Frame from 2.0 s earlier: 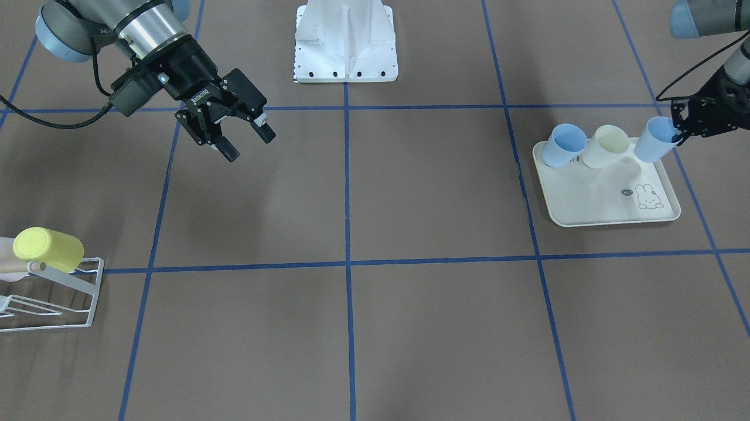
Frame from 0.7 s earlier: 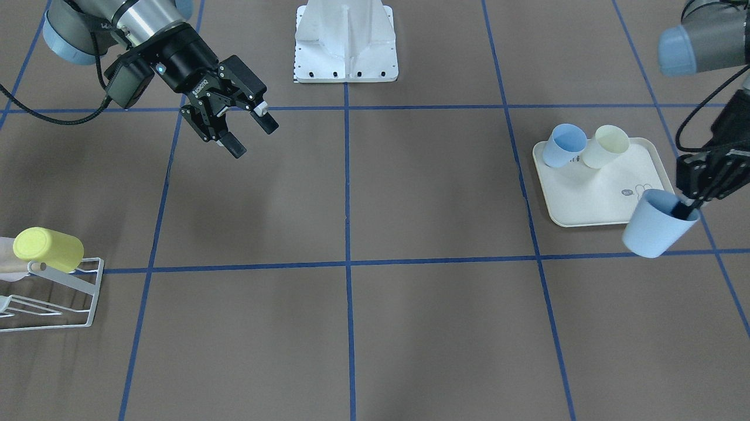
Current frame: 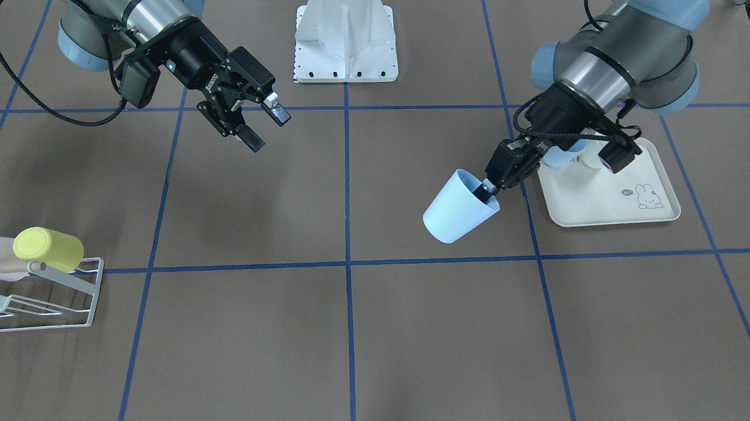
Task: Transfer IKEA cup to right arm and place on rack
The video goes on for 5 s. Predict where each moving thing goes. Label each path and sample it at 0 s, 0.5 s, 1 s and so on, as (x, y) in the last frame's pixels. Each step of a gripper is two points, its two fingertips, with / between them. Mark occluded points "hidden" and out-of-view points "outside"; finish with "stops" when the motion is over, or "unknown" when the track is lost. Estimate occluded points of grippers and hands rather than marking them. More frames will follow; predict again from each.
light blue cup: (459, 207) (427, 191) (399, 177) (380, 169) (361, 161) (349, 154) (340, 147) (329, 139) (319, 132) (311, 126) (309, 127)
robot's left gripper: (479, 206)/(479, 206) (425, 193)/(425, 192) (401, 173)/(402, 173) (379, 153)/(381, 153) (359, 159)/(361, 159) (345, 150)/(346, 150) (339, 145)/(340, 145) (332, 139)/(333, 139) (319, 129)/(320, 129) (313, 124)/(314, 125) (312, 125)/(314, 125)
robot's right gripper: (286, 125)/(262, 149) (305, 117)/(289, 145) (321, 105)/(308, 136) (326, 103)/(313, 136) (326, 103)/(313, 136) (325, 108)/(313, 139) (321, 113)/(308, 144) (316, 118)/(304, 149) (316, 121)/(304, 151) (316, 121)/(304, 152) (314, 131)/(308, 152)

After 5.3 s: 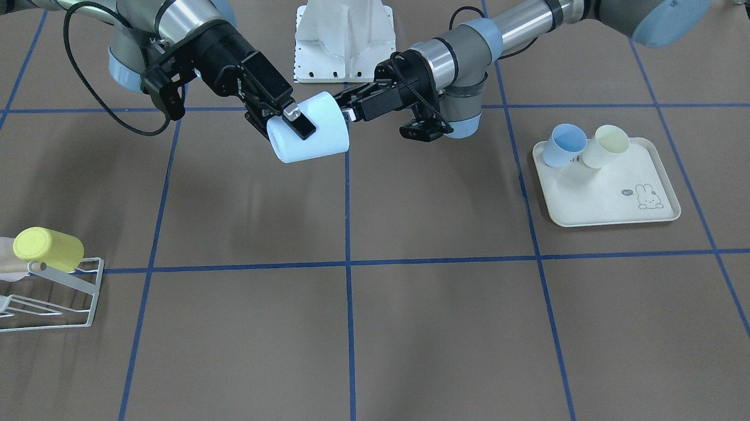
light blue cup: (308, 127) (248, 173) (188, 218) (157, 242) hidden hidden hidden hidden hidden hidden hidden
robot's left gripper: (310, 124)/(324, 126) (315, 124)/(338, 126) (322, 135)/(335, 120) (335, 170)/(325, 146) (355, 189)/(339, 167) stops
robot's right gripper: (311, 136)/(306, 155) (297, 153)/(289, 173) (231, 217)/(212, 228) (90, 281)/(54, 280) outside outside outside outside outside outside outside

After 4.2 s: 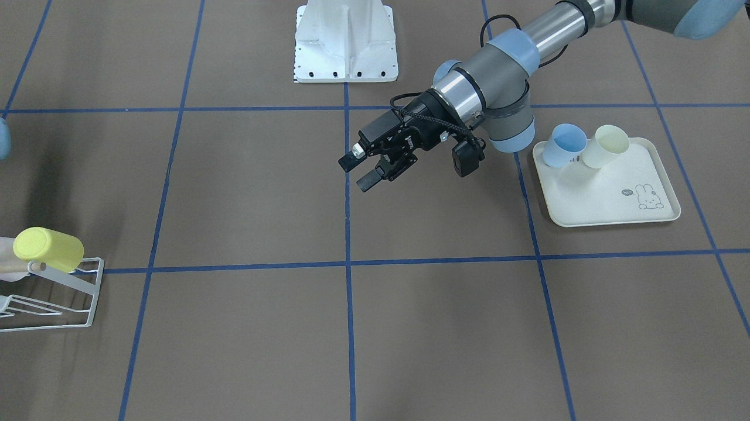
robot's left gripper: (360, 190)/(343, 170) (359, 189)/(343, 170) (359, 189)/(343, 169) (359, 187)/(342, 167) (378, 182)/(359, 161) (461, 187)/(439, 163) (579, 196)/(553, 173) (634, 200)/(601, 181) (674, 196)/(635, 181) (689, 185)/(648, 173) (667, 159)/(628, 147)
robot's right gripper: outside outside outside outside outside outside outside (91, 221)/(66, 234) (129, 206)/(112, 220) (138, 202)/(121, 216) (138, 201)/(122, 215)

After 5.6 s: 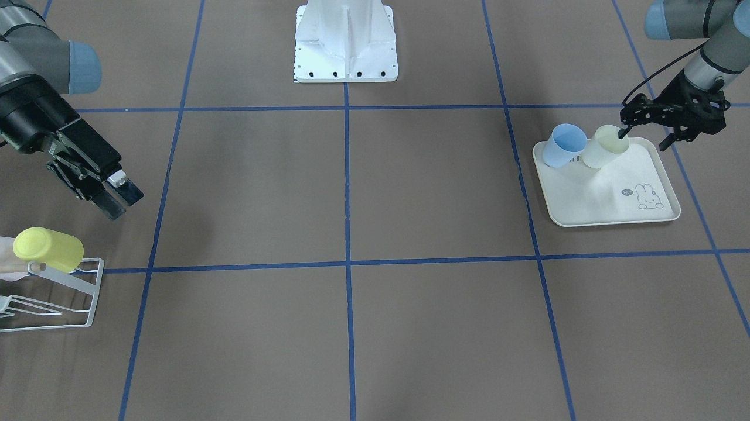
cream white cup: (606, 146) (606, 146) (606, 146) (606, 146) (604, 146) (629, 163) (661, 185) (662, 204) (583, 220) (486, 208) (386, 192)
robot's left gripper: (661, 152)/(622, 140) (655, 156)/(621, 146) (649, 157)/(617, 147) (639, 157)/(615, 150) (632, 157)/(616, 152) (631, 155)/(630, 155) (693, 174)/(692, 174) (707, 212)/(706, 212) (617, 224)/(616, 224) (495, 211)/(494, 211) (396, 190)/(395, 190)
robot's right gripper: (138, 202)/(122, 216) (137, 203)/(120, 217) (137, 203)/(120, 217) (136, 203)/(119, 217) (136, 202)/(119, 216) (135, 202)/(119, 216) (137, 194)/(121, 209) (140, 185)/(126, 203) (147, 183)/(134, 201) (156, 177)/(143, 196) (190, 165)/(183, 185)

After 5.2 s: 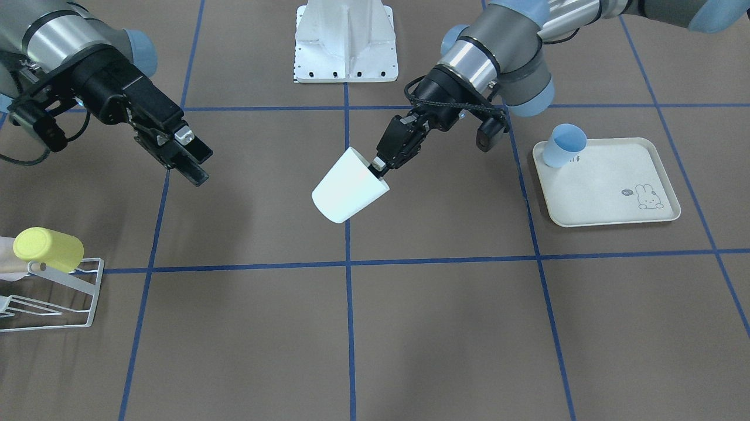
cream white cup: (349, 186) (324, 172) (315, 167) (340, 181) (365, 194) (381, 202) (365, 193) (350, 183) (341, 175) (336, 170) (330, 168)
robot's left gripper: (366, 185)/(366, 185) (319, 164)/(319, 164) (314, 167)/(314, 166) (322, 169)/(322, 169) (366, 191)/(366, 191) (393, 205)/(393, 204) (384, 200)/(384, 200) (360, 185)/(361, 184) (351, 175)/(352, 175) (344, 169)/(344, 169) (341, 167)/(341, 166)
robot's right gripper: (208, 159)/(205, 181) (222, 151)/(226, 175) (230, 153)/(233, 175) (260, 150)/(260, 172) (285, 164)/(281, 184) (314, 172)/(306, 190) (320, 171)/(312, 190) (326, 171)/(317, 190) stops

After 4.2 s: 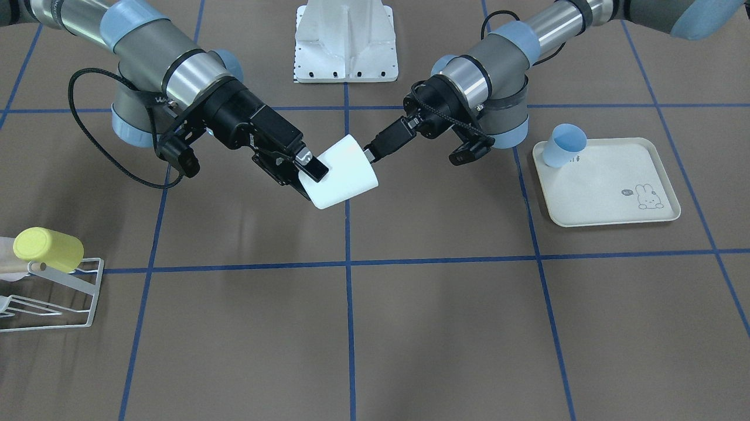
cream white cup: (339, 172) (333, 169) (328, 167) (323, 167) (318, 169) (312, 170) (218, 216) (81, 282) hidden hidden hidden
robot's left gripper: (349, 173)/(349, 173) (343, 168)/(343, 167) (339, 166)/(339, 166) (336, 166)/(336, 166) (329, 161)/(331, 159) (334, 157)/(342, 150) (337, 158)/(346, 150) (351, 164)/(360, 149) (378, 188)/(380, 172) (402, 196)/(386, 180) (423, 176)/(395, 156)
robot's right gripper: (324, 177)/(316, 195) (325, 177)/(316, 195) (326, 176)/(318, 194) (327, 175)/(319, 194) (329, 182)/(323, 196) (322, 187)/(317, 200) (246, 232)/(244, 243) (76, 306)/(73, 311) outside outside outside

